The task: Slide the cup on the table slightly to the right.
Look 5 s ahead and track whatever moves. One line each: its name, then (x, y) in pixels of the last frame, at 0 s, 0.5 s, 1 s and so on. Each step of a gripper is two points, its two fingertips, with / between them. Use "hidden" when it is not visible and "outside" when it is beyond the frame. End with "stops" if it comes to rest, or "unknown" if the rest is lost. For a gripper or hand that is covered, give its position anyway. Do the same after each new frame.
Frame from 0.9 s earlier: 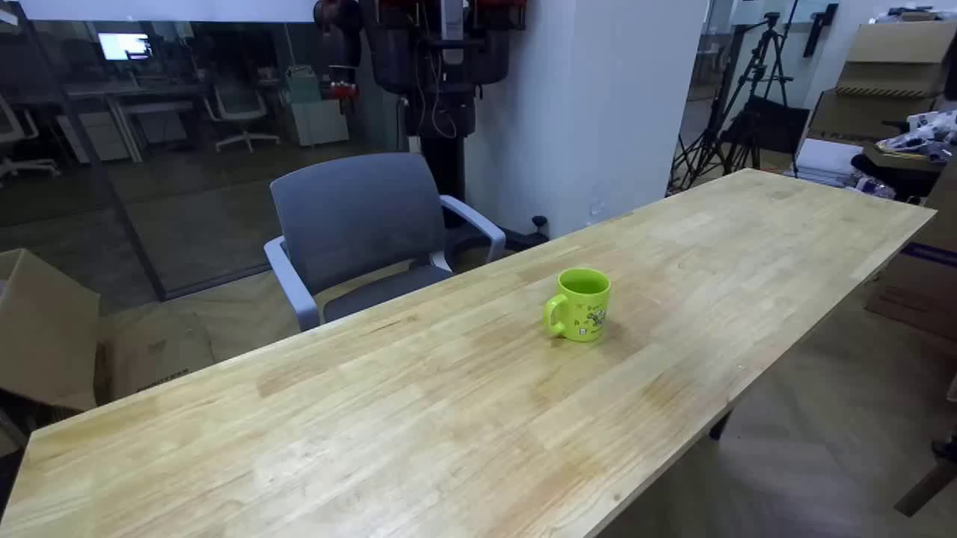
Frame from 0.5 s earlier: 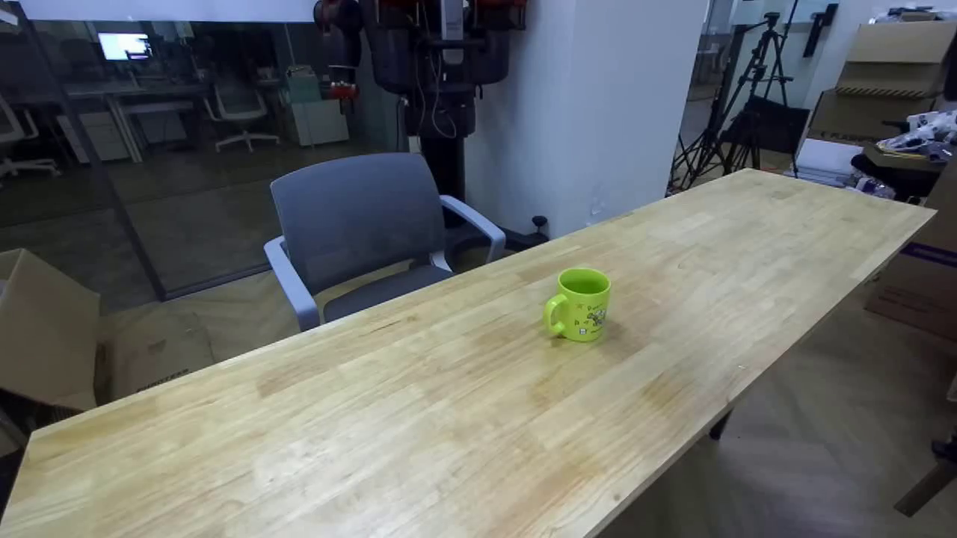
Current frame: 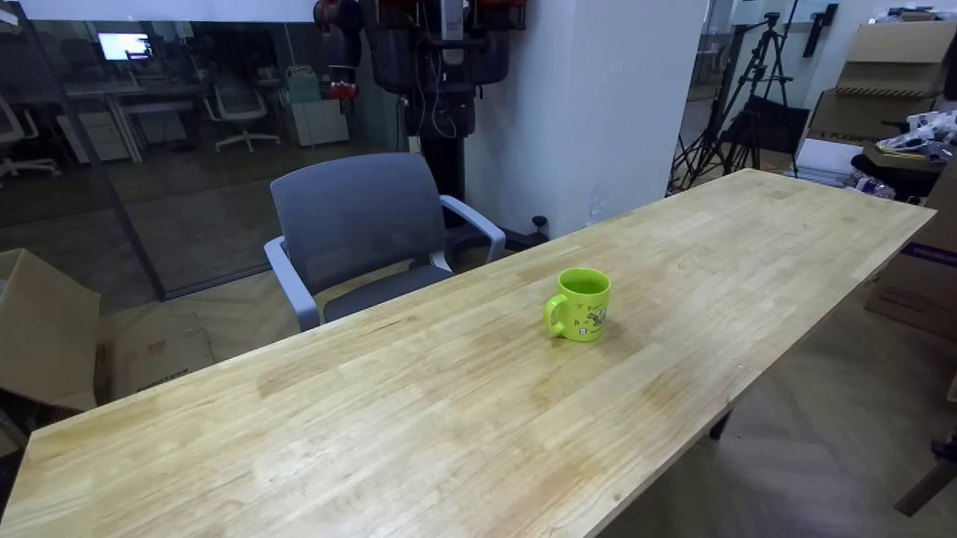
gripper: outside (841, 122)/(756, 129) (734, 178)/(669, 186) (712, 202)/(653, 215) (691, 192)/(647, 207) (667, 224)/(631, 236) (657, 237)/(621, 252) (650, 240)/(615, 258) (639, 259)/(606, 280) (628, 274)/(602, 291) (617, 286)/(608, 292)

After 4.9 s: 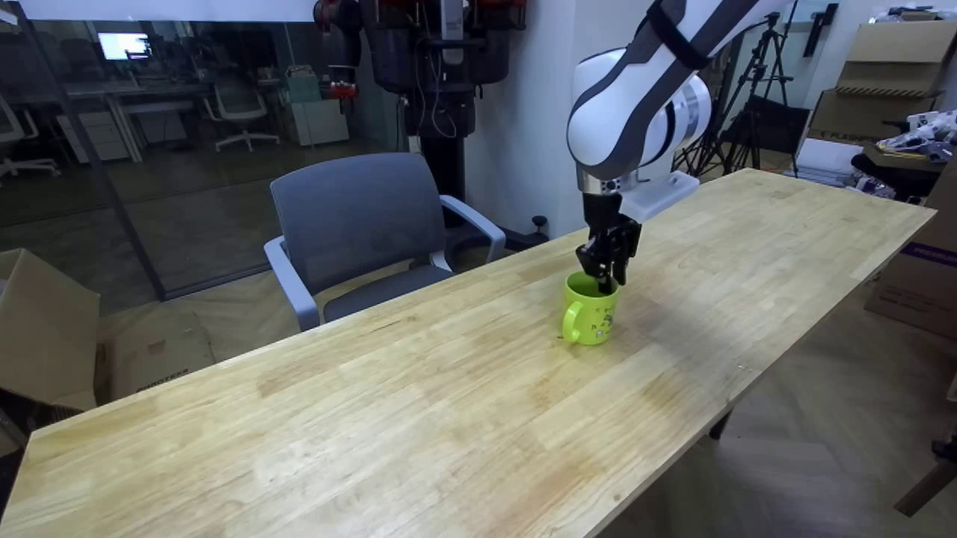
lime green mug: (589, 308) (595, 309) (588, 306) (581, 302) (588, 288) (597, 275) stops
gripper: (619, 283)/(606, 292) (612, 288)/(609, 291) (611, 288)/(607, 290) (607, 288)/(602, 290) (613, 277)/(608, 277) (629, 270)/(623, 269) (630, 270)/(624, 268) (629, 271)/(624, 269) (627, 275)/(621, 274) (627, 276)/(622, 275) (639, 279)/(613, 273)

